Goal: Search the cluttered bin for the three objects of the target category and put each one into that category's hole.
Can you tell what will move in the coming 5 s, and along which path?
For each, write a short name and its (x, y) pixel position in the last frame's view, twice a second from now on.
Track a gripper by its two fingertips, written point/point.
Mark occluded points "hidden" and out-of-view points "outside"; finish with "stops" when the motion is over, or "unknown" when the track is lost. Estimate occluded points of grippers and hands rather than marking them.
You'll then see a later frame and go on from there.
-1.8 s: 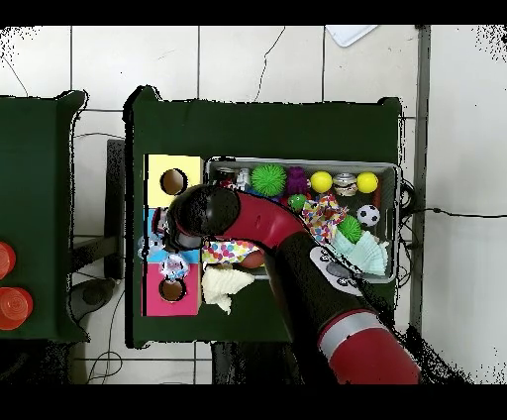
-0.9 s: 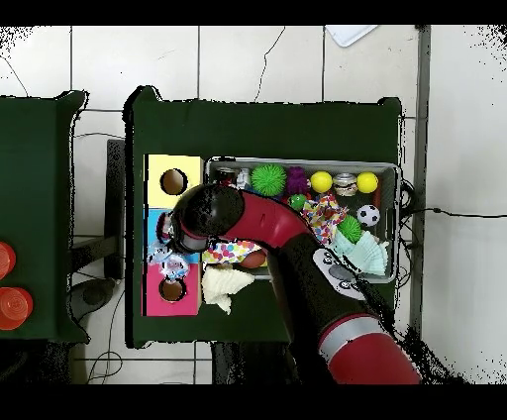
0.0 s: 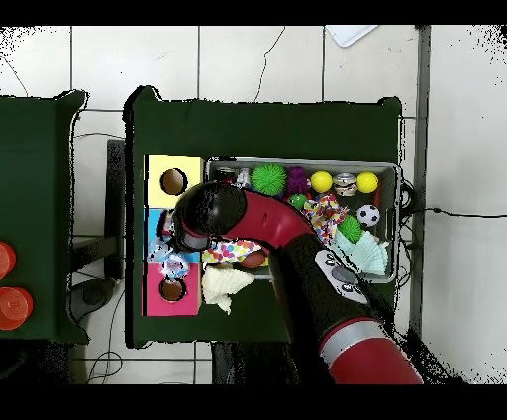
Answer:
crushed clear plastic bottle with neck: (162, 246) (162, 246) (162, 247) (160, 248) (157, 250) (158, 252) (161, 254) (161, 256) (160, 261) (158, 267) (155, 272)
crumpled clear plastic bottle: (174, 266) (174, 266) (174, 266) (174, 266) (174, 266) (174, 266) (175, 267) (176, 268) (176, 271) (176, 275) (175, 280)
gripper: (176, 231)/(177, 232) (176, 230)/(177, 230) (176, 231)/(177, 231) (175, 232)/(175, 232) (172, 234)/(172, 234) (173, 236)/(174, 236) (174, 236)/(175, 237) (175, 237)/(176, 237) (174, 245)/(175, 246) (172, 250)/(173, 250) (170, 257)/(171, 258)

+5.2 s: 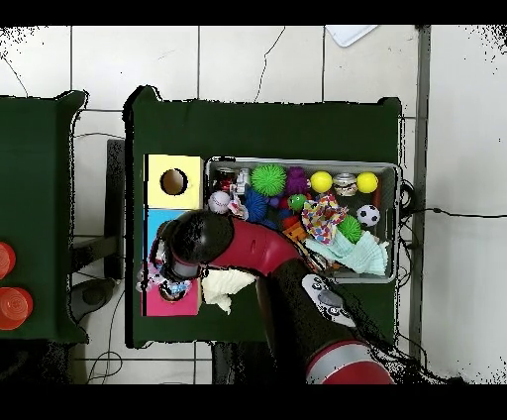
crushed clear plastic bottle with neck: (154, 273) (154, 274) (155, 273) (156, 271) (155, 268) (158, 265) (166, 262) stops
gripper: (170, 259)/(171, 260) (170, 259)/(171, 259) (172, 258)/(172, 258) (173, 255)/(174, 255) (172, 252)/(173, 252) (174, 249)/(175, 249) (166, 246)/(182, 251) (166, 246)/(182, 250) (166, 245)/(182, 250) (167, 239)/(183, 243) (167, 235)/(184, 239)

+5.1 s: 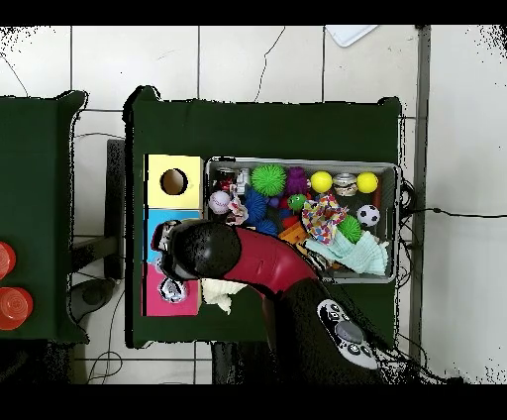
gripper: (167, 235)/(184, 239) (169, 236)/(186, 240) (172, 253)/(190, 257) (179, 270)/(197, 274) (179, 289)/(196, 293) (183, 296)/(199, 300) (183, 300)/(199, 304) (182, 306)/(198, 309) (182, 309)/(197, 312) (175, 312)/(191, 315) (171, 318)/(187, 320)

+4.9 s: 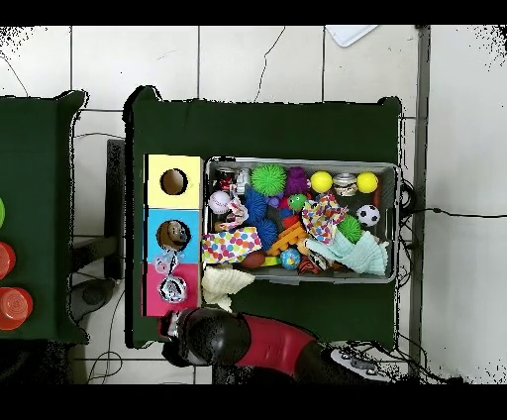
gripper: (171, 317)/(187, 320) (170, 319)/(186, 321) (167, 323)/(183, 325) (168, 326)/(183, 328) (169, 328)/(184, 330) (167, 330)/(183, 331) (165, 330)/(181, 332) (166, 325)/(181, 327) stops

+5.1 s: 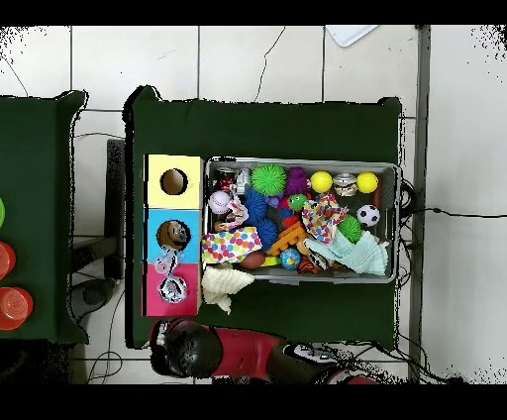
gripper: (165, 325)/(181, 326) (165, 325)/(181, 326) (166, 324)/(181, 325) (168, 319)/(183, 320) (170, 316)/(186, 317) (175, 309)/(191, 311) (174, 306)/(190, 309) (174, 307)/(190, 309) (172, 310)/(188, 312) (169, 313)/(185, 315) (168, 314)/(183, 316)

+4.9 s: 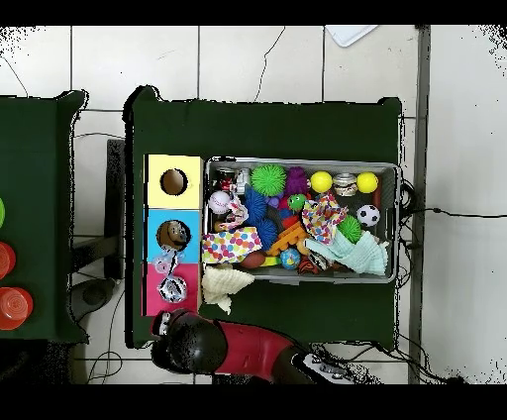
gripper: (168, 314)/(184, 316) (167, 314)/(183, 316) (167, 312)/(183, 314) (167, 312)/(183, 314) (167, 312)/(183, 314) (162, 312)/(178, 313) (158, 305)/(175, 306) (159, 300)/(176, 302) stops

